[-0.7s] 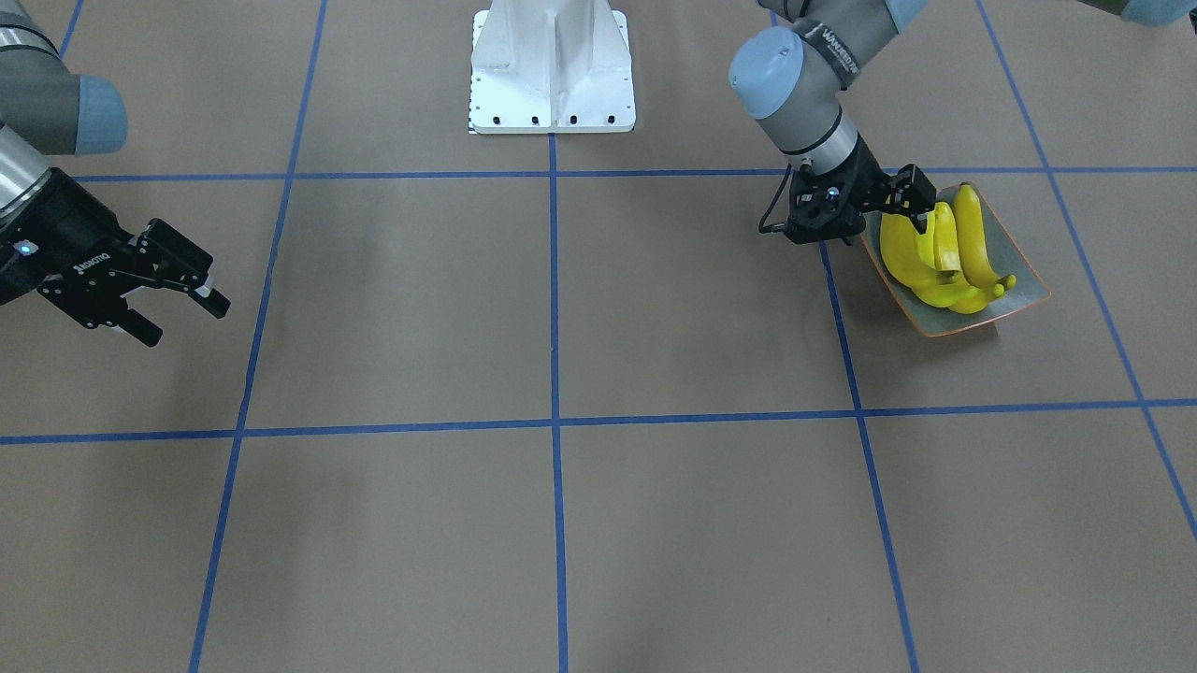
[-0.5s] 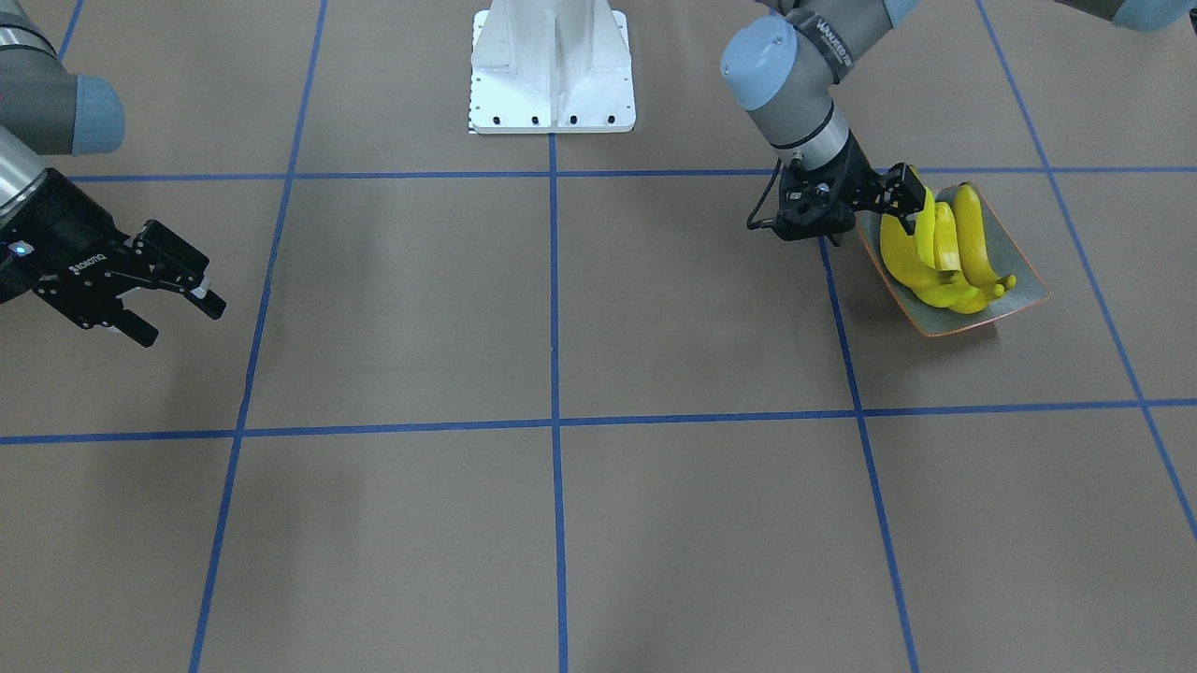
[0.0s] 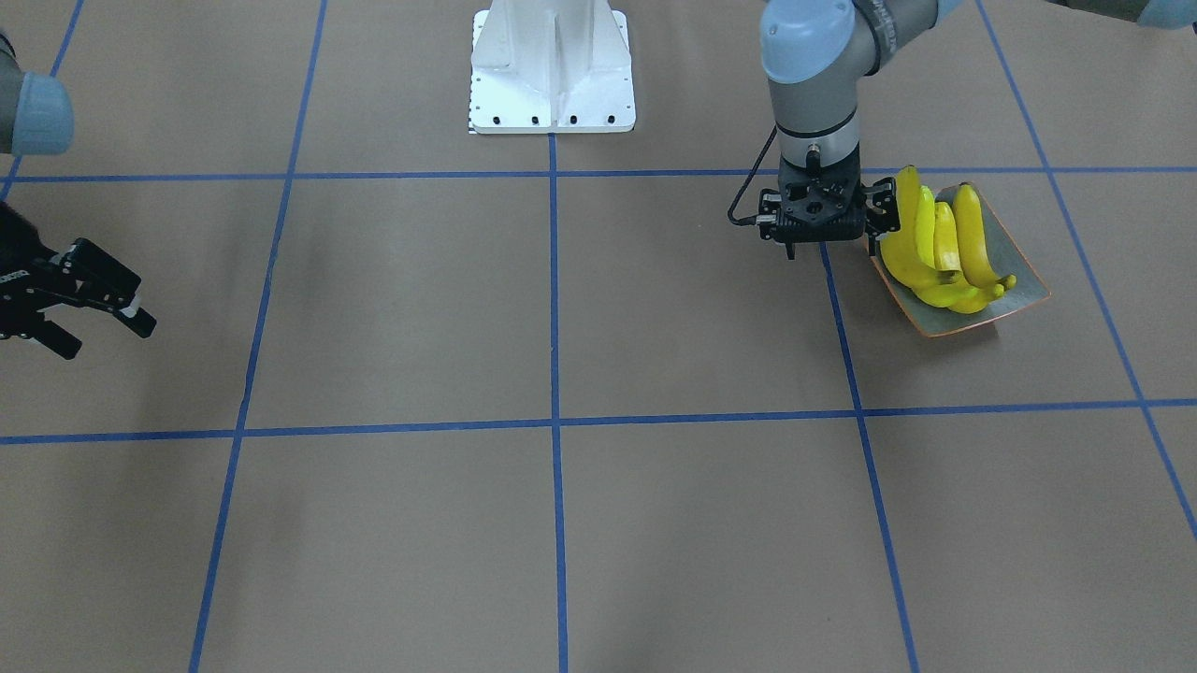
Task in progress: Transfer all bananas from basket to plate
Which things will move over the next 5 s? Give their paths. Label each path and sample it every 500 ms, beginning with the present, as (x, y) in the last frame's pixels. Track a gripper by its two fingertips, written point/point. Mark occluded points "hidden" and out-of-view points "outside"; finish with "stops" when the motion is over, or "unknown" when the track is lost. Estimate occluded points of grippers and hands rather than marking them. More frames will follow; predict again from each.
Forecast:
robot's left gripper: (870, 252)/(797, 254) (927, 265)/(845, 260) (1061, 281)/(975, 267) (1155, 297)/(1078, 285) (1168, 247)/(1096, 236) (1169, 212)/(1099, 202) (1181, 202)/(1109, 191) (1183, 209)/(1111, 198) (1195, 213)/(1122, 203) outside/(1135, 198) outside/(1146, 200)
robot's right gripper: (147, 333)/(77, 353) (24, 344)/outside outside outside outside outside outside stops

